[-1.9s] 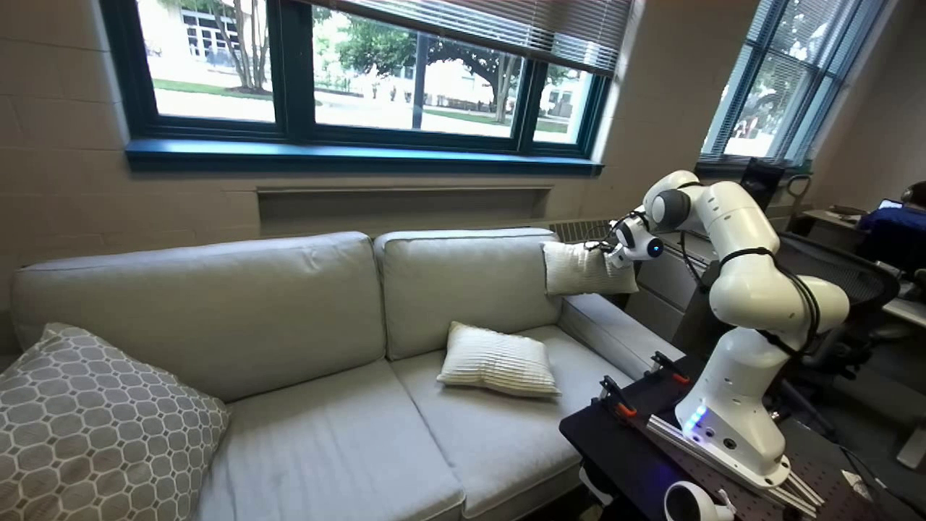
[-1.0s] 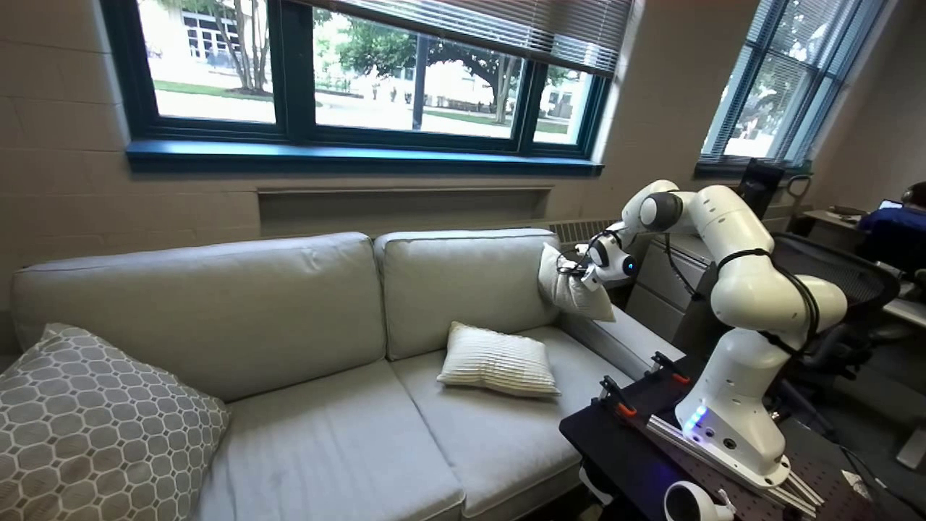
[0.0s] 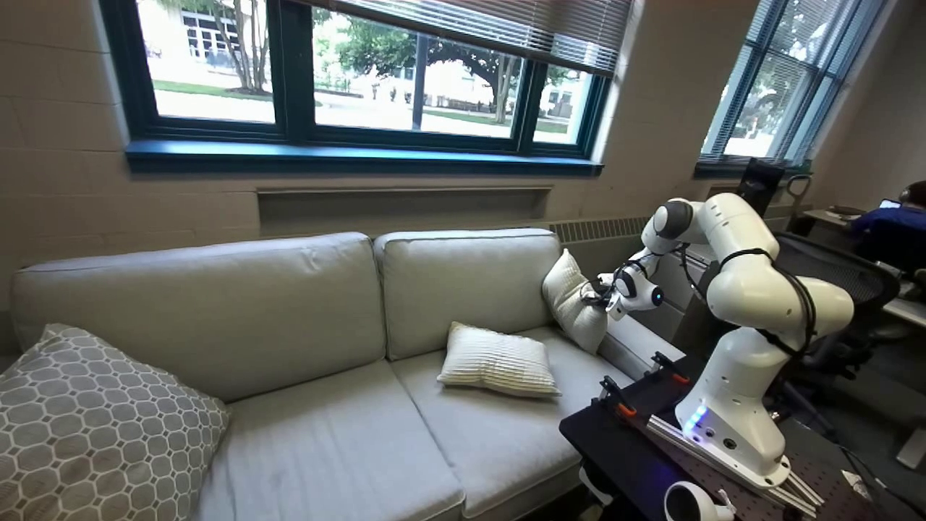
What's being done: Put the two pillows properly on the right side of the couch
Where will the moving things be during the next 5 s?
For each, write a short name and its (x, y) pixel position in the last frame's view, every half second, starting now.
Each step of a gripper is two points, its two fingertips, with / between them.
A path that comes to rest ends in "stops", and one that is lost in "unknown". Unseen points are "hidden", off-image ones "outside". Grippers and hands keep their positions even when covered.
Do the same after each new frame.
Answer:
plain white pillow: (574, 302) (574, 294) (572, 302) (577, 305) (581, 311) (578, 321) (581, 323) (587, 324) stops
gripper: (587, 303)/(588, 303) (583, 285)/(584, 284) (581, 300)/(582, 300) (592, 304)/(593, 304) (605, 301)/(606, 301) (602, 311)/(602, 311) (607, 315)/(608, 315) (615, 317)/(616, 317) (621, 321)/(622, 321) (615, 316)/(621, 316) (615, 313)/(625, 311)

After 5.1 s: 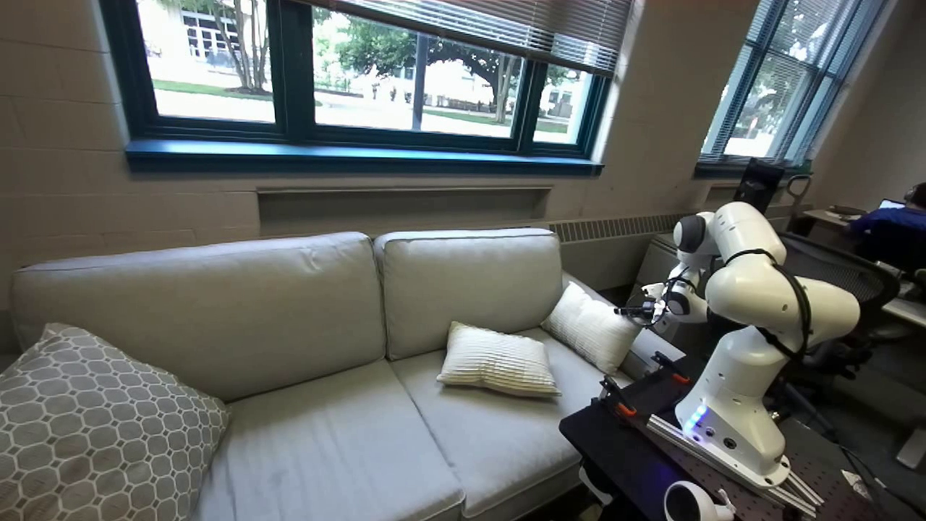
gripper: (615, 311)/(626, 308) (618, 290)/(630, 283) (591, 273)/(599, 260) (552, 287)/(551, 270) (551, 318)/(539, 301) (555, 325)/(542, 308) (530, 318)/(524, 300) (510, 326)/(507, 313) (498, 338)/(493, 331) (512, 343)/(507, 337) (519, 349)/(513, 342)

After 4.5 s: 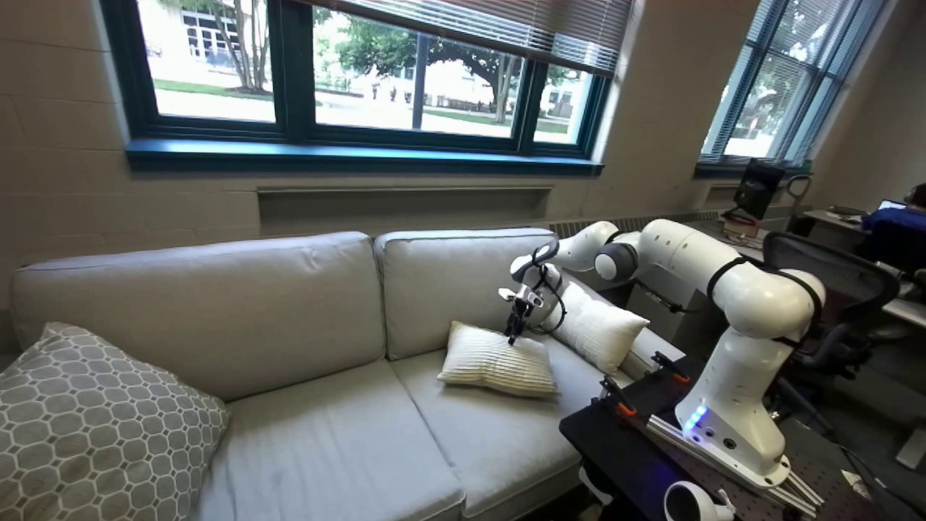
ribbed white pillow: (498, 360) (498, 361) (499, 362) (499, 362) (498, 359) (499, 348) (505, 337) (513, 328) (519, 323) (524, 310) (527, 302)
gripper: (511, 343)/(506, 337) (519, 349)/(513, 342) (519, 353)/(514, 348) (519, 354)/(517, 352) (517, 352)/(517, 352) (510, 329)/(509, 329) (512, 304)/(512, 303) (519, 297)/(519, 296) (524, 295)/(524, 294) (534, 272)/(536, 271) (530, 270)/(532, 269)

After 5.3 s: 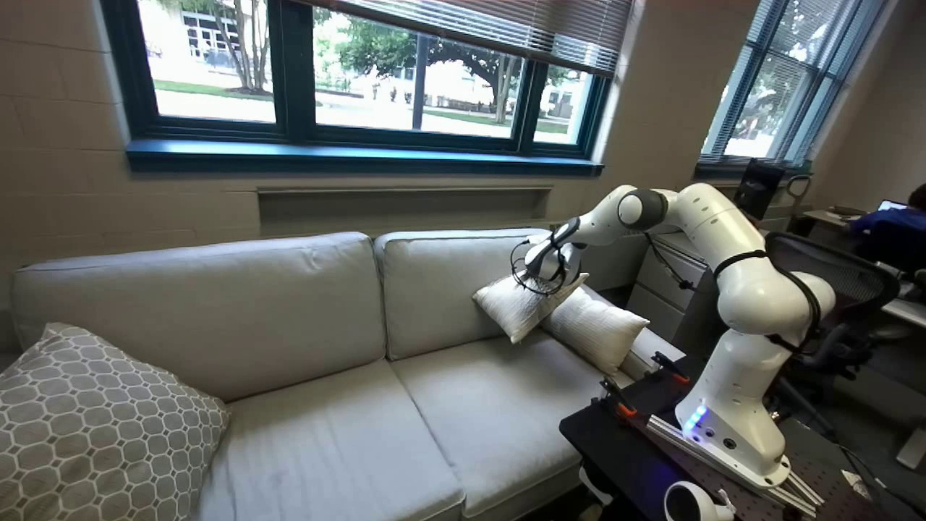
ribbed white pillow: (527, 302) (524, 304) (544, 310) (566, 316) (580, 309) (588, 293) (588, 272) (583, 270) (585, 261) (574, 258) (552, 261)
gripper: (531, 272)/(532, 272) (526, 276)/(527, 275) (541, 292)/(541, 291) (570, 309)/(571, 308) (597, 308)/(598, 308) (604, 304)/(605, 303) (605, 288)/(606, 288) (597, 271)/(598, 270) (587, 251)/(588, 250) (579, 245)/(579, 244) (555, 244)/(556, 243)

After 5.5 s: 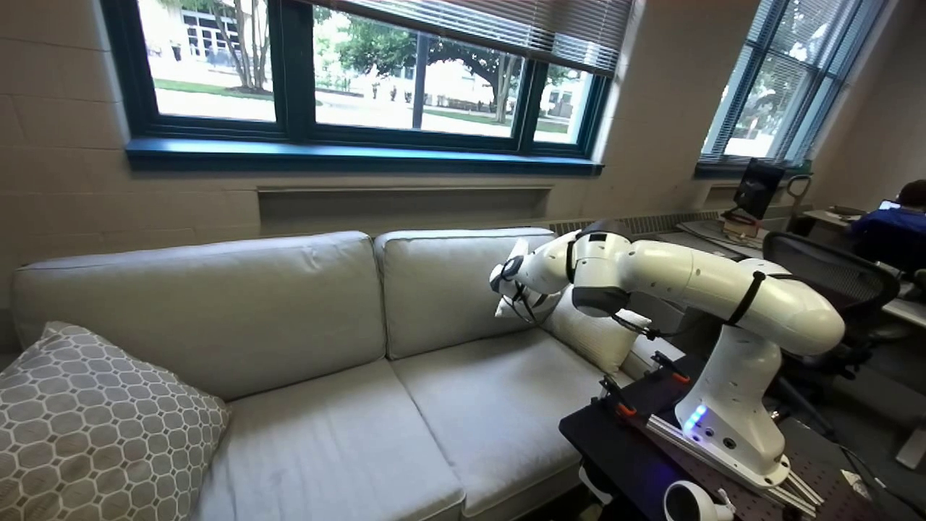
ribbed white pillow: (530, 282) (541, 307) (552, 331) (562, 339) (565, 326) (563, 330) (561, 329) (558, 328) (563, 331) (573, 339) (582, 345)
gripper: (531, 266)/(531, 265) (520, 319)/(521, 318) (564, 349)/(564, 348) (608, 340)/(609, 339) (604, 329)/(605, 328) (598, 310)/(599, 309) (589, 298)/(590, 297) (570, 306)/(571, 306) (572, 321)/(573, 321) (580, 326)/(582, 326) (595, 330)/(597, 330)

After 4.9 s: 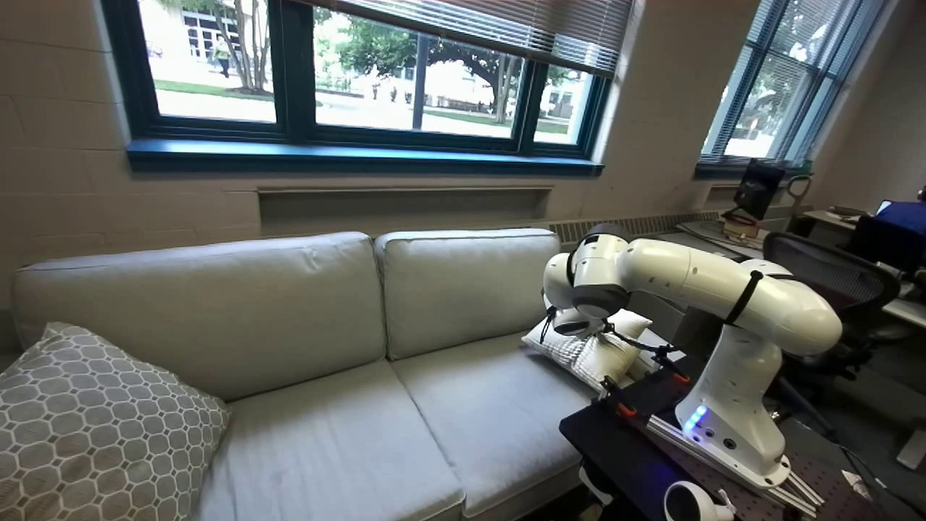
ribbed white pillow: (582, 346) (585, 343) (577, 335) (563, 326) (561, 330) (561, 333) stops
gripper: (594, 330)/(596, 331) (600, 326)/(601, 326) (590, 314)/(591, 314) (568, 306)/(570, 306) (571, 313)/(572, 313) (568, 314)/(573, 314) (560, 307)/(578, 307) (544, 274)/(566, 271) (504, 251)/(525, 245) (487, 245)/(503, 237) (485, 270)/(493, 260)

